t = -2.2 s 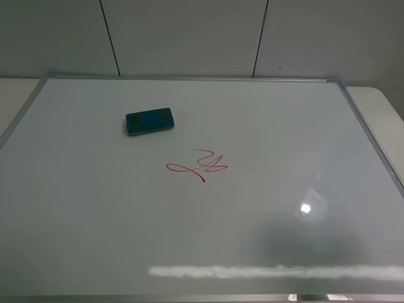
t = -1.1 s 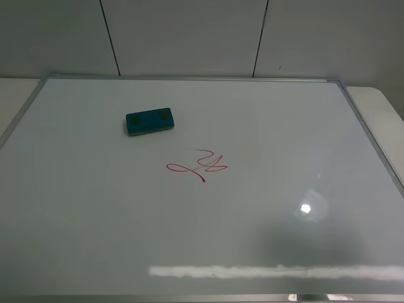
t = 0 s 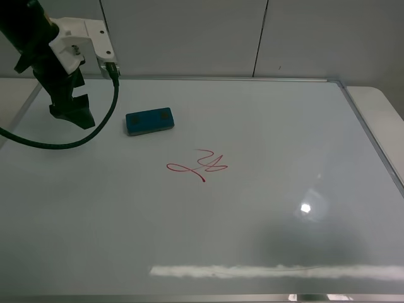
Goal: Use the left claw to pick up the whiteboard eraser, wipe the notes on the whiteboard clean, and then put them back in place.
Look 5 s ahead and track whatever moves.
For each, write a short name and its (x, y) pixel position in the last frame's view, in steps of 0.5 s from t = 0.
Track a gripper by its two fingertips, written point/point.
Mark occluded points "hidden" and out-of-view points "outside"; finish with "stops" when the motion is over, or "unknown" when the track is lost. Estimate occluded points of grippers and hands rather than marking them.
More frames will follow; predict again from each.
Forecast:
blue whiteboard eraser: (150, 122) (150, 122) (150, 122) (150, 122) (149, 123) (148, 124) (146, 123) (163, 124) (192, 144) (226, 170) (231, 176)
black robot gripper: (90, 128)/(78, 103) (119, 124)/(112, 100) (143, 133)/(136, 109) (151, 139)/(144, 113) (150, 138)/(144, 115) (146, 135)/(142, 117) (144, 134)/(140, 116) (167, 134)/(157, 119) (202, 152)/(183, 142) (237, 179)/(216, 168) (241, 187)/(220, 174)

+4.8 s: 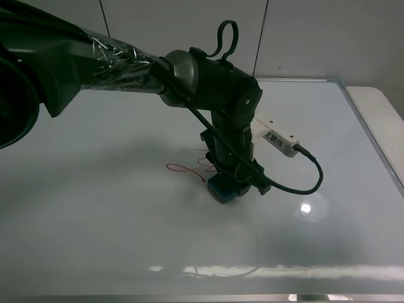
blue whiteboard eraser: (233, 180) (227, 169) (187, 139) (184, 140) (222, 161) (221, 158) (187, 141) (180, 146) (199, 158) (205, 162) (171, 144)
black robot gripper: (244, 191)/(222, 177) (235, 180)/(215, 167) (195, 148)/(177, 137) (192, 148)/(174, 138) (232, 171)/(213, 159) (230, 169)/(211, 156) (196, 151)/(178, 139) (189, 155)/(170, 144) (209, 168)/(188, 157) (215, 173)/(193, 162) (179, 155)/(159, 144)

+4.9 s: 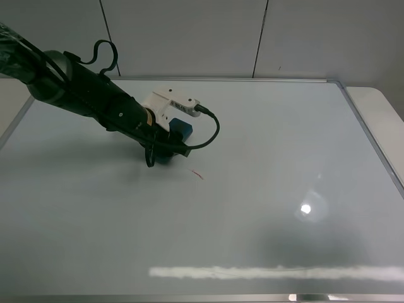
blue whiteboard eraser: (170, 141) (179, 159) (197, 183) (172, 162) (166, 157) (179, 167) (178, 173) (128, 165) (81, 153) (44, 137) (38, 150)
black robot gripper: (178, 151)/(158, 141) (188, 171)/(167, 160) (207, 195)/(183, 183) (182, 173)/(160, 162) (176, 167)/(154, 156) (189, 178)/(167, 167) (187, 184)/(165, 173) (139, 174)/(117, 163) (94, 163)/(70, 151) (60, 145)/(33, 135) (54, 156)/(26, 148)

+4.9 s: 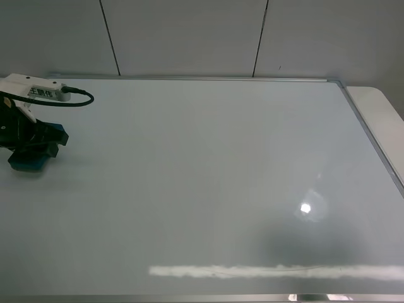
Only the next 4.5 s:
blue whiteboard eraser: (37, 148) (40, 158) (44, 164) stops
black robot gripper: (54, 153)/(26, 146) (56, 163)/(28, 157) (63, 169)/(27, 160) (68, 167)/(26, 157) (46, 136)/(16, 126) outside outside outside outside outside

